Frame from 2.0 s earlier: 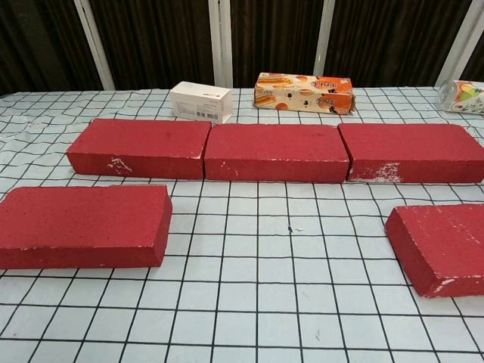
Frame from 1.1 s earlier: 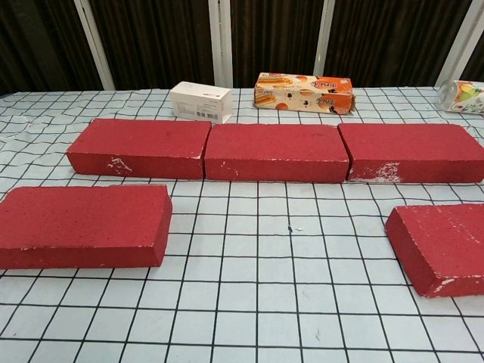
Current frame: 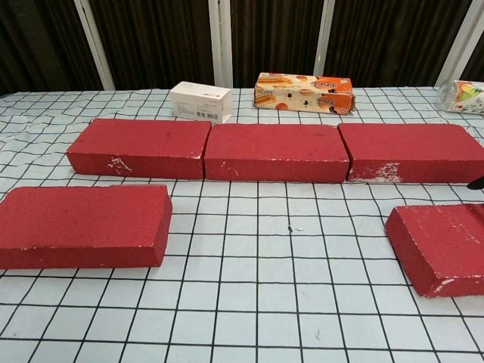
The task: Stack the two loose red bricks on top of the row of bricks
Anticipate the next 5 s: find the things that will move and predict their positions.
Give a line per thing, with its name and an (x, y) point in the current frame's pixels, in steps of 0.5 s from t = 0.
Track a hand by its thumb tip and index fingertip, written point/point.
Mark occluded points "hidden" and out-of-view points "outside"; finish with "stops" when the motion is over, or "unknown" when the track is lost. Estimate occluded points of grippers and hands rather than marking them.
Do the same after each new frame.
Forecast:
chipped red brick: (451, 248) (451, 248) (448, 240) (446, 238) (448, 215) (434, 146) (399, 122) (358, 125) (355, 129) stops
right robot hand: (482, 265)/(467, 187) (482, 278)/(469, 198) (482, 271)/(455, 181) (482, 268)/(450, 181) (482, 244)/(458, 157) (471, 166)/(435, 88) (409, 134)/(371, 70) (360, 134)/(330, 81) (356, 139)/(327, 87) (358, 139)/(329, 89) (372, 126)/(339, 70)

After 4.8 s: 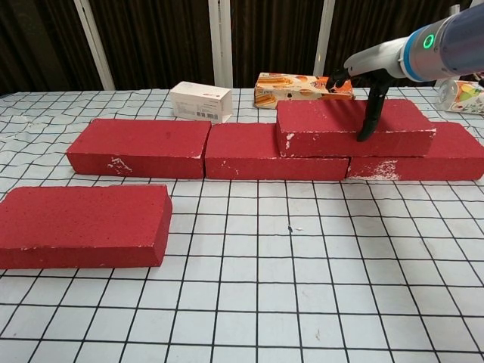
left robot hand: outside outside outside outside outside outside outside (8, 247)/(67, 165) (26, 255)/(85, 173) (39, 252)/(95, 175) (46, 252)/(100, 177)
right robot hand: (360, 139)/(330, 90) (391, 107)/(354, 39) outside outside outside outside outside outside outside outside outside

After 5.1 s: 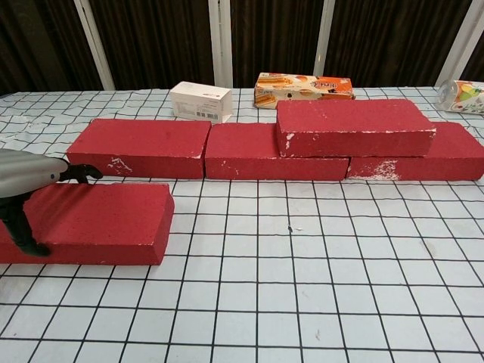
red brick: (79, 224) (82, 209) (85, 164) (130, 108) (164, 105) (182, 115) (193, 120) (200, 124) (203, 127) stops
left robot hand: (48, 252)/(101, 178) (54, 236)/(101, 169) (61, 187)/(106, 127) (110, 126)/(144, 70) (146, 121)/(168, 73) (163, 131)/(189, 86) (175, 136)/(201, 91) (184, 140)/(209, 95) (187, 142)/(211, 98) stops

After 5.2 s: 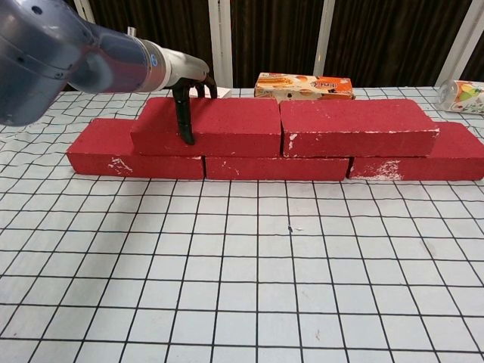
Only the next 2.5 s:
left robot hand: (191, 144)/(215, 98) (191, 144)/(216, 98) (189, 142)/(215, 91) (173, 128)/(201, 64) (124, 103)/(160, 32) outside

